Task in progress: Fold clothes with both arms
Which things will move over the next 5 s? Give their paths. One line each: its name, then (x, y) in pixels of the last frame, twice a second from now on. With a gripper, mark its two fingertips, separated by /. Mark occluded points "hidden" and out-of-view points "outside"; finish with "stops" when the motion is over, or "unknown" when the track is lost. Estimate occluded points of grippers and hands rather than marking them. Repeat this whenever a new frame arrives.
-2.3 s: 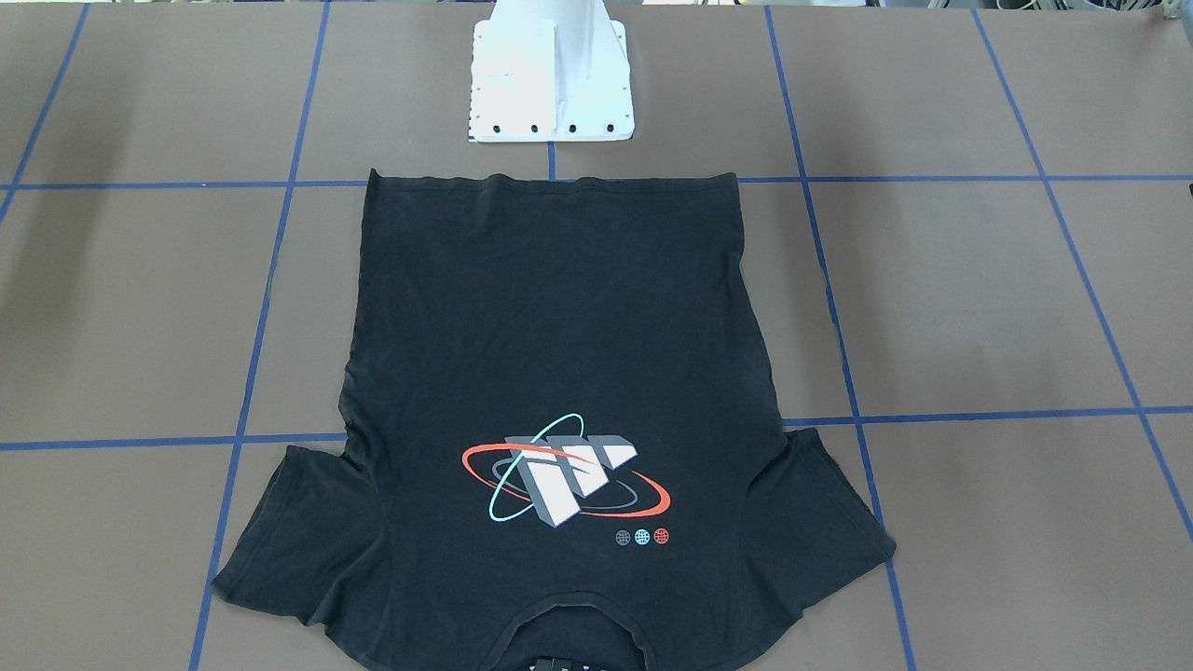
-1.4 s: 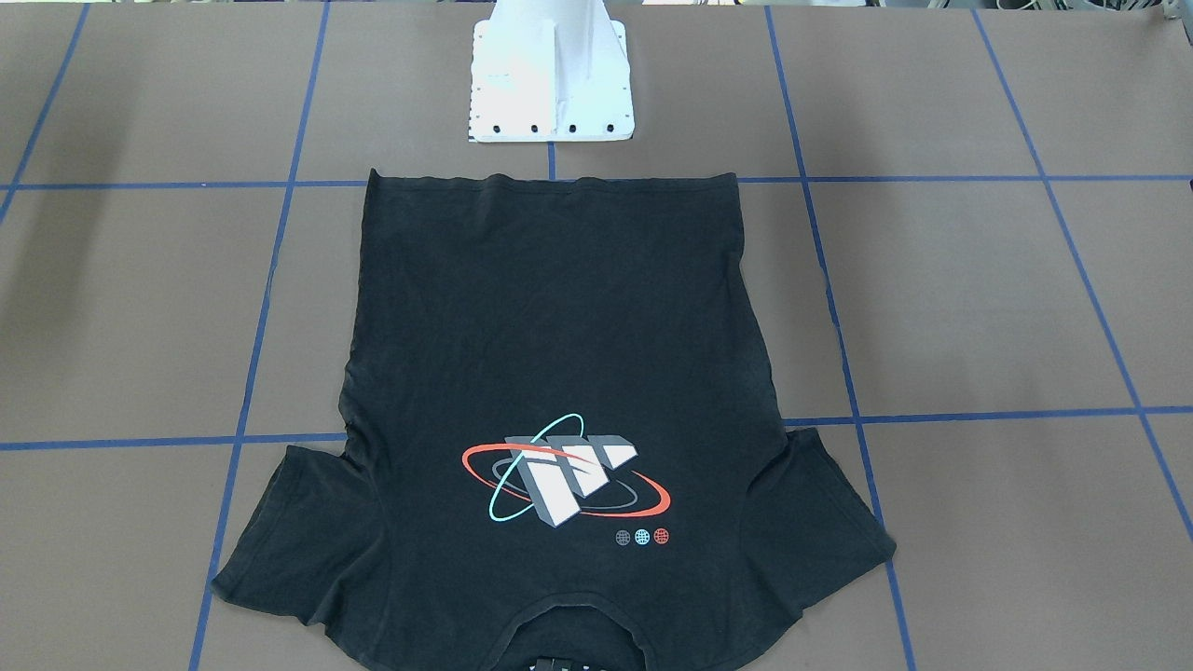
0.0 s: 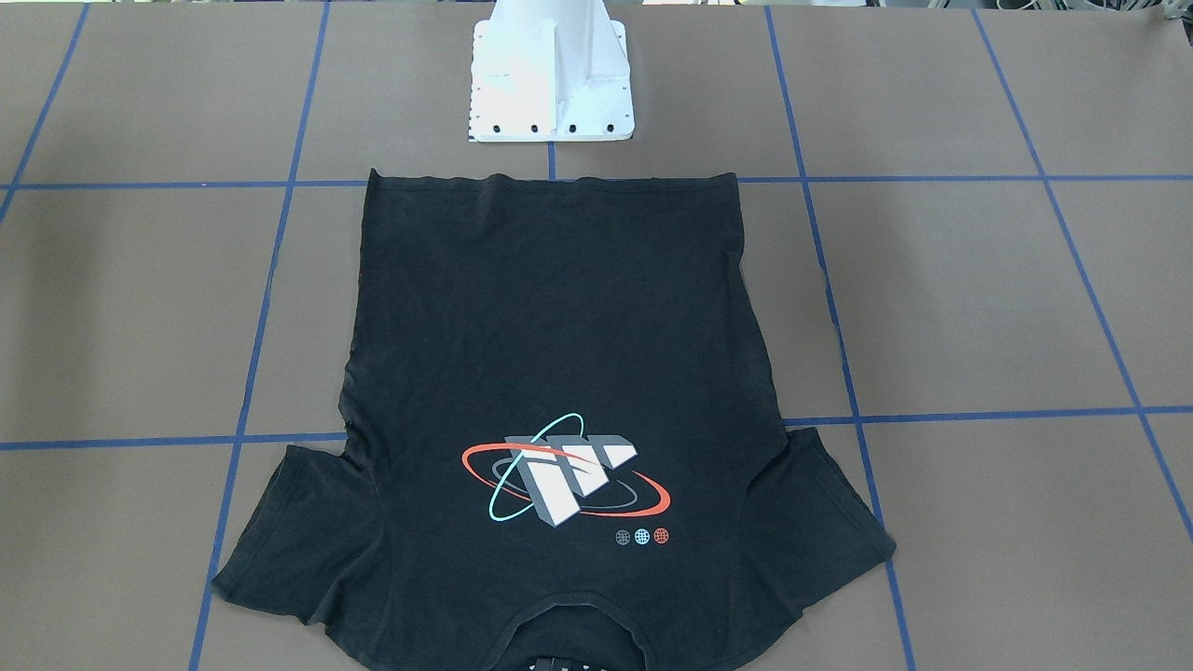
robot's left gripper: outside outside/(1168, 298) outside/(1133, 300) stops
robot's right gripper: outside outside (134, 478)/(44, 510) (216, 545)/(136, 571) (255, 563)/(184, 586) (244, 578)/(186, 596) (236, 587)/(207, 596) (229, 590)/(229, 590) (272, 568)/(272, 568) (402, 543)/(401, 543) (482, 533)/(482, 533)

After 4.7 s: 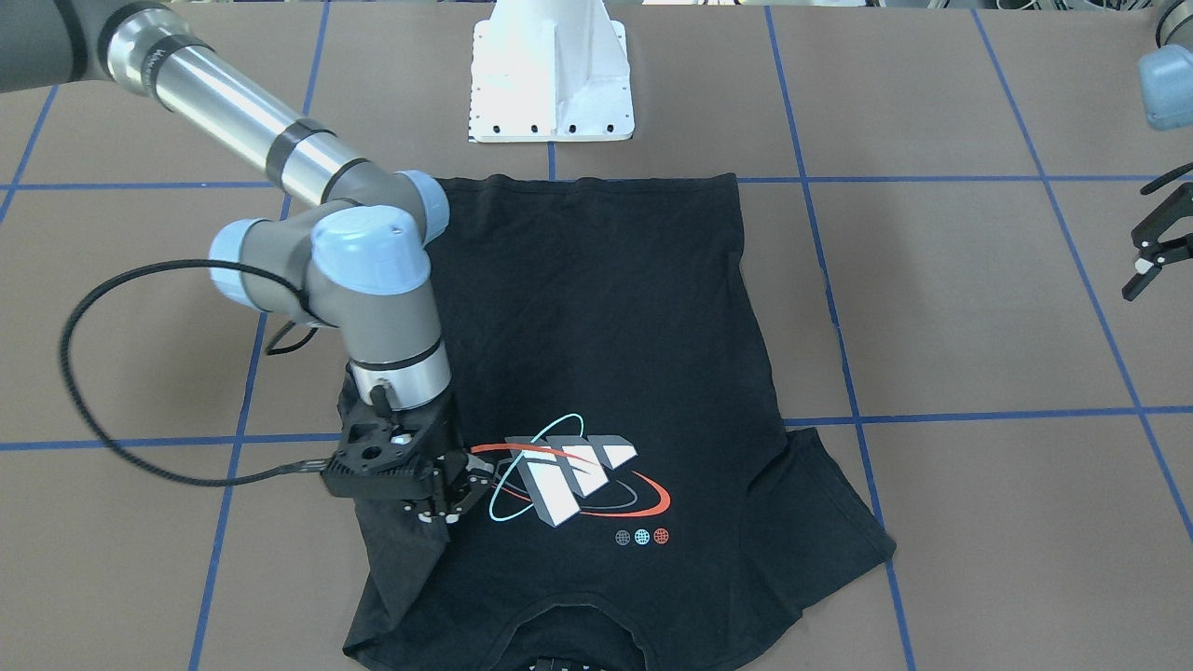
robot's left gripper: outside/(1130, 299) outside/(1131, 300) outside/(1130, 303) outside/(1117, 340) (1071, 471)/(983, 441) (974, 541)/(895, 524) (933, 555)/(865, 549) (917, 560)/(866, 556) (893, 557)/(857, 553) (877, 555)/(874, 555) (864, 553)/(863, 553)
robot's right gripper: (443, 538)/(443, 538) (490, 535)/(490, 535) (504, 542)/(479, 538) (461, 533)/(381, 532) (290, 460)/(200, 475) (136, 410)/(43, 435) (93, 399)/outside stops

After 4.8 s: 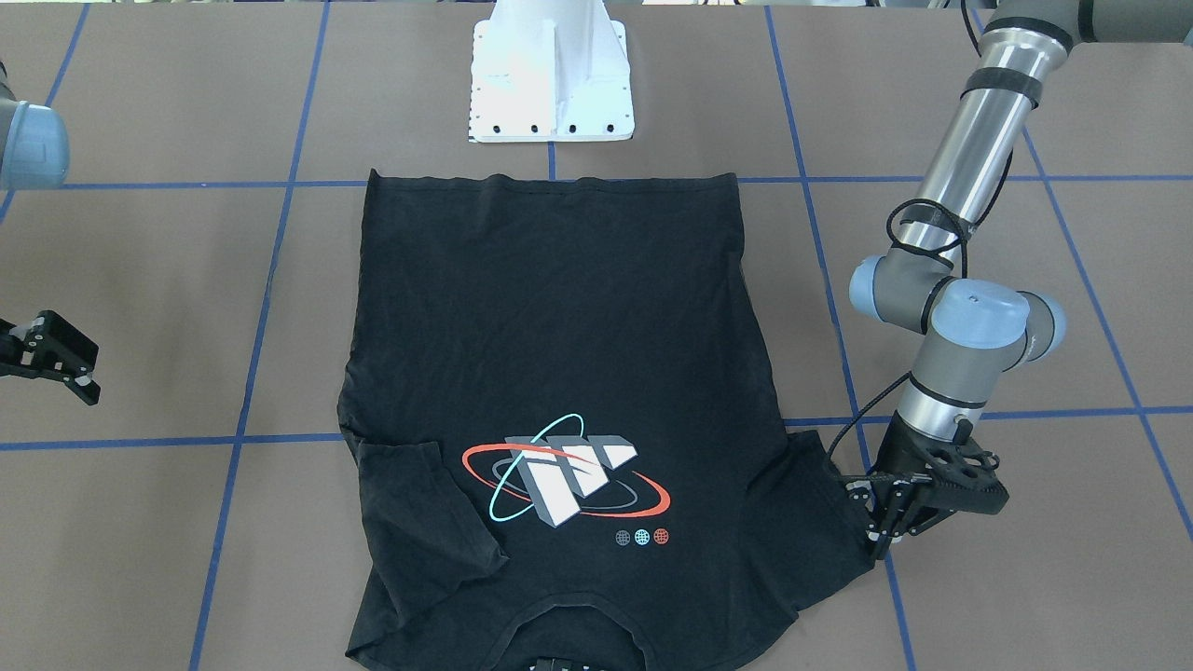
robot's left gripper: (873, 555)/(872, 554) (846, 547)/(845, 547) (751, 513)/(750, 513) (674, 515)/(673, 515) (669, 527)/(668, 528) (692, 507)/(641, 502) (739, 413)/(665, 392) (765, 323)/(697, 298) (764, 244)/(704, 221) (757, 197)/(702, 181) (759, 186)/(707, 173)
robot's right gripper: (94, 400)/outside (93, 399)/outside (93, 399)/outside (94, 399)/outside (95, 400)/outside (102, 396)/(8, 419) (166, 347)/(80, 365) (250, 262)/(173, 276) (314, 199)/(245, 207) (348, 159)/(282, 167) (357, 146)/(292, 155)

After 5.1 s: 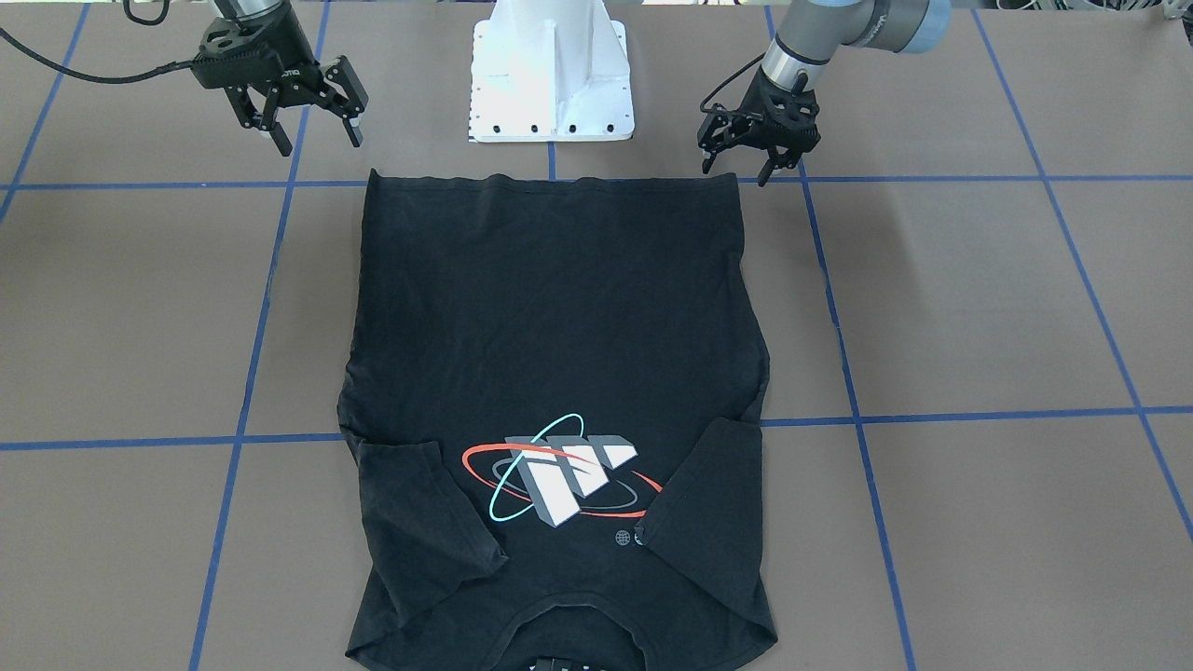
robot's left gripper: (758, 186)/(707, 173) (753, 188)/(711, 179) (742, 189)/(716, 183) (739, 188)/(717, 183) (729, 187)/(728, 187) stops
robot's right gripper: (358, 146)/(293, 154) (358, 145)/(293, 154) (358, 145)/(293, 154) (358, 145)/(293, 154) (358, 145)/(293, 154) (358, 146)/(293, 154) (364, 154)/(300, 160) (385, 164)/(326, 165) (401, 175)/(352, 175) (397, 176)/(360, 176) (391, 177)/(367, 177)

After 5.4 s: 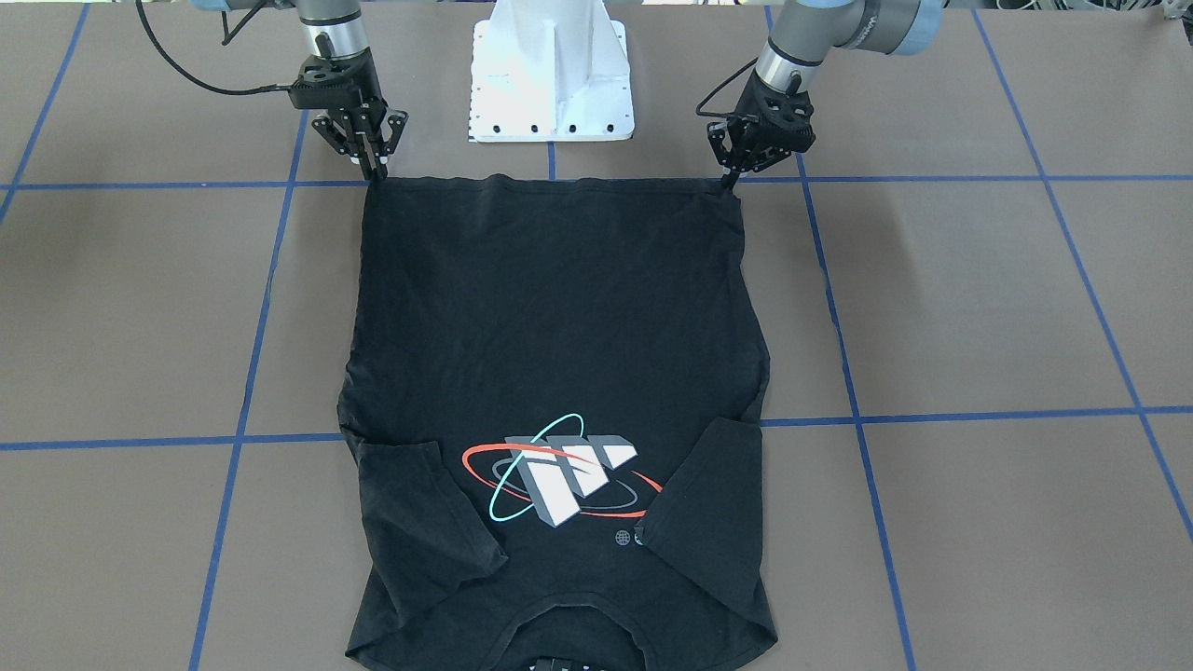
black printed T-shirt: (557, 427) (557, 427) (555, 410) (549, 351) (543, 302) (539, 273) (538, 291) (539, 342) (536, 355) (537, 362) (541, 365)
robot's left gripper: (726, 189)/(726, 189) (726, 189)/(725, 189) (722, 178)/(722, 178) (725, 112)/(725, 112) (730, 27)/(730, 27) (725, 22)/(725, 21) (721, 170)/(721, 170) (756, 257)/(756, 257) (756, 335)/(756, 335) (745, 407)/(744, 407) (744, 467)/(744, 467)
robot's right gripper: (385, 179)/(371, 179) (372, 180)/(368, 180) (379, 168)/(377, 168) (369, 112)/(368, 113) outside outside (334, 108)/(332, 108) (320, 182)/(318, 182) (324, 258)/(322, 258) (324, 329)/(322, 329) (315, 375)/(313, 375)

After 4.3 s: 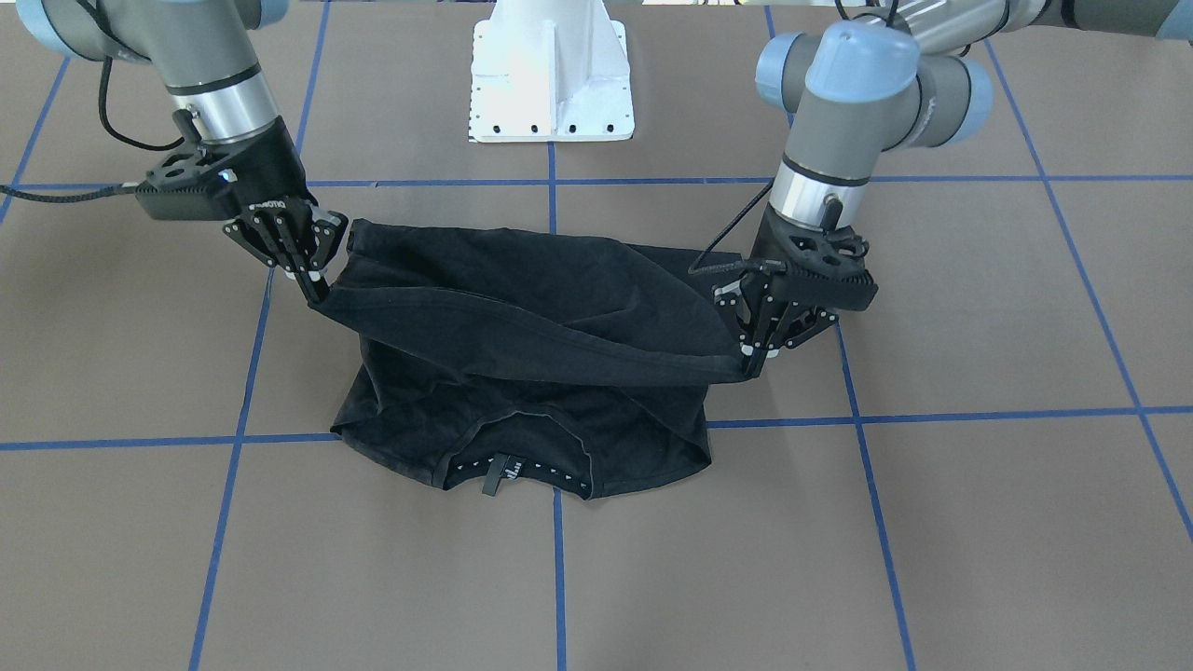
robot's left gripper: (751, 371)/(750, 371) (742, 445)/(741, 445) (751, 476)/(750, 476) (752, 478)/(751, 478) (753, 482)/(752, 482) (775, 490)/(741, 483) (805, 455)/(733, 428) (820, 378)/(754, 348) (784, 316)/(728, 289) (758, 299)/(708, 276) (750, 298)/(711, 281)
robot's right gripper: (322, 297)/(319, 297) (322, 358)/(320, 358) (308, 383)/(306, 383) (298, 387)/(295, 387) (288, 394)/(286, 393) (290, 403)/(273, 400) (307, 394)/(235, 386) (318, 378)/(241, 373) stops

